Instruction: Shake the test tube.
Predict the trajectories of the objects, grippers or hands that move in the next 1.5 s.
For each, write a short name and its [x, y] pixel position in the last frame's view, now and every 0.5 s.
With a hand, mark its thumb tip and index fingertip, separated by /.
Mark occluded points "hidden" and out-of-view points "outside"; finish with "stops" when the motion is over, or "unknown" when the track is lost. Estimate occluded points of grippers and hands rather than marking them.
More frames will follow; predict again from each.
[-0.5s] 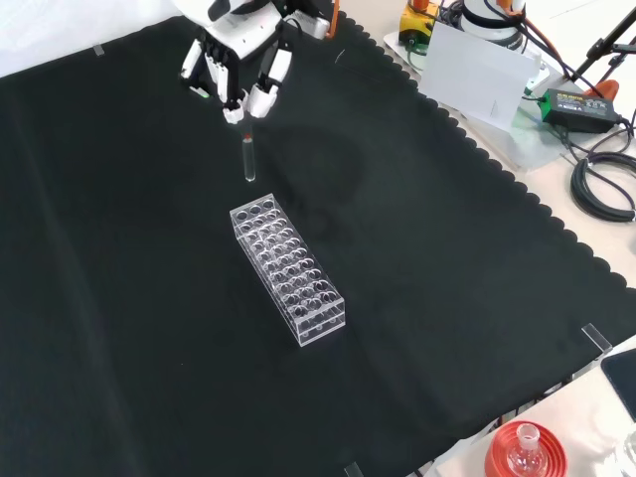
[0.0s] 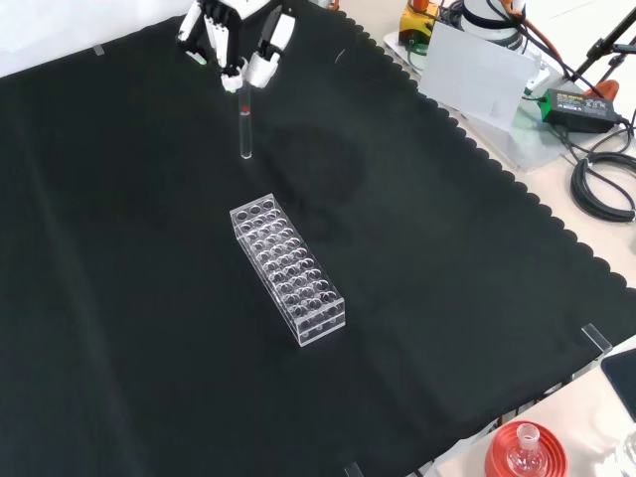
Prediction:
glass test tube: [244, 112] [264, 121] [263, 119] [239, 98]
white five-fingered robot hand: [253, 81]/[233, 86] [273, 85]/[252, 91] [273, 85]/[251, 92] [250, 68]/[227, 72]

